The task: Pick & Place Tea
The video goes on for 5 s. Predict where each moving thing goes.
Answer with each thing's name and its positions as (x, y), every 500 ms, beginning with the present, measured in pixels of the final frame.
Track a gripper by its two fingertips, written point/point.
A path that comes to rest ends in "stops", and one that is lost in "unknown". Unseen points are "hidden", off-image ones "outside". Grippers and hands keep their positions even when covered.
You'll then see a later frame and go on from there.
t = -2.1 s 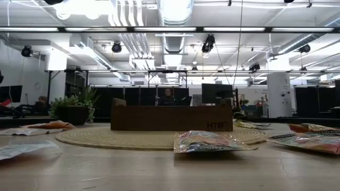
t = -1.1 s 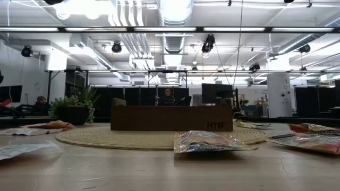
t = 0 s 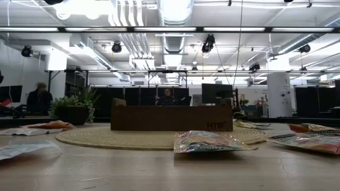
robot's left gripper: outside outside outside outside outside outside outside outside outside outside (64, 11)/(64, 11)
robot's right gripper: outside outside (230, 29)/(230, 30) (236, 50)/(236, 50) (236, 71)/(236, 72) (237, 92)/(237, 92) (232, 102)/(233, 102) (231, 102)/(234, 103) (233, 113)/(238, 116) (228, 121)/(233, 124) (230, 120)/(233, 122)

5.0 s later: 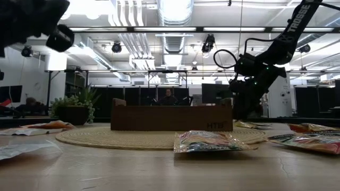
yellow tea packet: hidden hidden (227, 115) (238, 112) (249, 121) (251, 124) stops
robot's right gripper: (230, 120)/(233, 122) (231, 121)/(232, 121) (229, 105)/(229, 105) (230, 80)/(230, 80) (234, 78)/(234, 79) (234, 82)/(234, 82) (240, 88)/(240, 88) (243, 90)/(243, 90) (245, 93)/(246, 93) (244, 101)/(246, 100) (240, 114)/(241, 111)

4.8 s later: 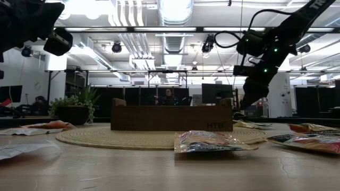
yellow tea packet: (251, 124) (253, 123) (254, 123) (253, 123) (249, 120) (243, 108) (241, 92) (235, 85) (230, 79) (224, 75) (218, 82)
robot's right gripper: (241, 110)/(242, 108) (240, 119)/(241, 116) (240, 125)/(243, 121) (241, 125)/(241, 124) (240, 119)/(240, 119) (239, 97)/(239, 97) (238, 79)/(238, 79) (231, 64)/(231, 64) (229, 49)/(229, 49) (224, 65)/(224, 65) (206, 70)/(206, 70)

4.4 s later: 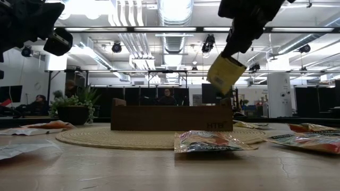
yellow tea packet: (226, 73) (219, 81) (213, 88) (207, 93) (209, 86) (208, 88) (206, 96) (199, 105) (197, 108) stops
robot's right gripper: (223, 58)/(223, 58) (208, 70)/(208, 70) (206, 85)/(206, 85) (205, 73)/(205, 73) (207, 66)/(207, 66) (209, 81)/(209, 81) (199, 84)/(199, 84) (205, 87)/(204, 87) (219, 82)/(214, 83) (205, 84)/(197, 85) (203, 98)/(197, 99)

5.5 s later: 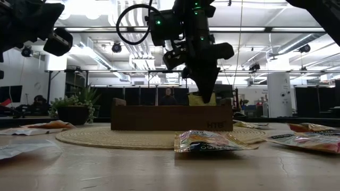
yellow tea packet: (202, 108) (205, 107) (207, 107) (210, 103) (212, 104) (212, 108) stops
robot's right gripper: (208, 102)/(208, 102) (210, 100)/(210, 100) (213, 101)/(213, 101) (221, 106)/(221, 106) (220, 94)/(219, 94) (231, 83)/(225, 85) (230, 59)/(225, 61) (236, 50)/(233, 53) (245, 68)/(243, 68) (244, 74)/(243, 73) (256, 92)/(254, 92)

